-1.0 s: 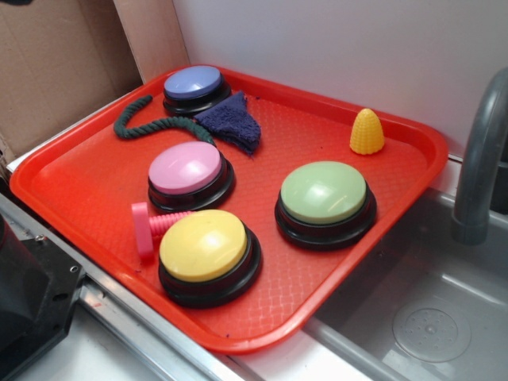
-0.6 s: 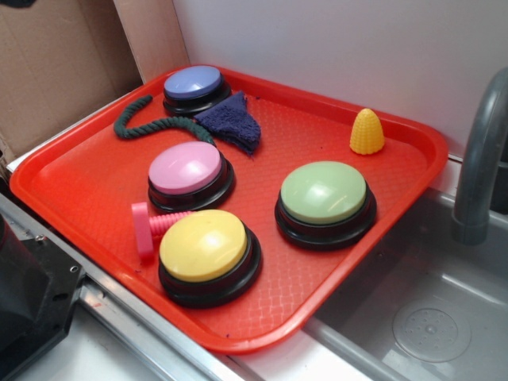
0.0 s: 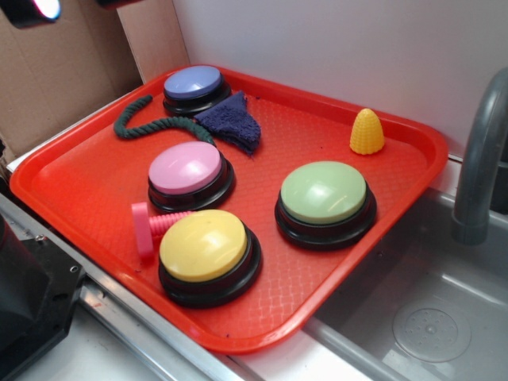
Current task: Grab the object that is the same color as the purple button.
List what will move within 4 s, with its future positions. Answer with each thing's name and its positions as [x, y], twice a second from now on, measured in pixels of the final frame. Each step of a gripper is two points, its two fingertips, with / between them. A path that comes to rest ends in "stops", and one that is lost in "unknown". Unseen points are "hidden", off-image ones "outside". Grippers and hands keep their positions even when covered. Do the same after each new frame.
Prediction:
dark purple cloth: [231, 122] [231, 122] [231, 122] [231, 122] [232, 122] [234, 123] [231, 121] [216, 83] [187, 31]
robot's right gripper: [62, 26]/[131, 9] [170, 91]/[236, 63] [229, 124]/[286, 101] [244, 133]/[296, 114] [221, 149]/[273, 134] [220, 148]/[260, 136] [224, 142]/[250, 135] [209, 107]/[232, 103] [176, 42]/[198, 43]

